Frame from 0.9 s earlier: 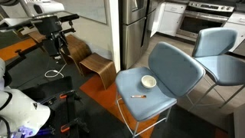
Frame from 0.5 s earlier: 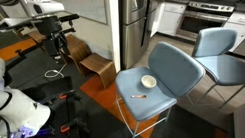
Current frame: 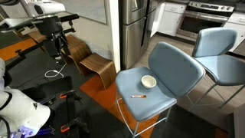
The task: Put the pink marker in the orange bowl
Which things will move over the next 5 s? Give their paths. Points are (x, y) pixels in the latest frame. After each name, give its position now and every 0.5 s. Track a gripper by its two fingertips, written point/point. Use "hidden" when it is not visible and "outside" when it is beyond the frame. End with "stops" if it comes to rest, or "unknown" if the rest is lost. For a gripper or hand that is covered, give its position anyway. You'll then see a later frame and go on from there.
gripper: (65, 63)/(69, 55) (83, 64)/(85, 54) (117, 71)/(114, 60) (127, 81)/(125, 71) (130, 87)/(128, 77) (135, 93)/(133, 84) (137, 96)/(136, 87) (138, 99)/(137, 89) (137, 99)/(137, 94) (137, 98)/(137, 97) (136, 95)/(136, 94)

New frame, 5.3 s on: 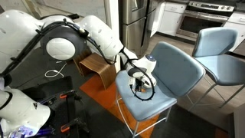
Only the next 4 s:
pink and orange marker: (138, 90) (138, 85) (138, 81) (140, 80) (143, 80) (144, 79) (145, 80) (147, 82) (147, 82)
gripper: (136, 91)/(136, 90) (134, 86)/(134, 85) (136, 82)/(136, 81) (137, 82)/(137, 81) (141, 81)/(140, 80) (141, 82)/(140, 81) (143, 81)/(141, 79) (148, 81)/(143, 75) (152, 77)/(146, 70)

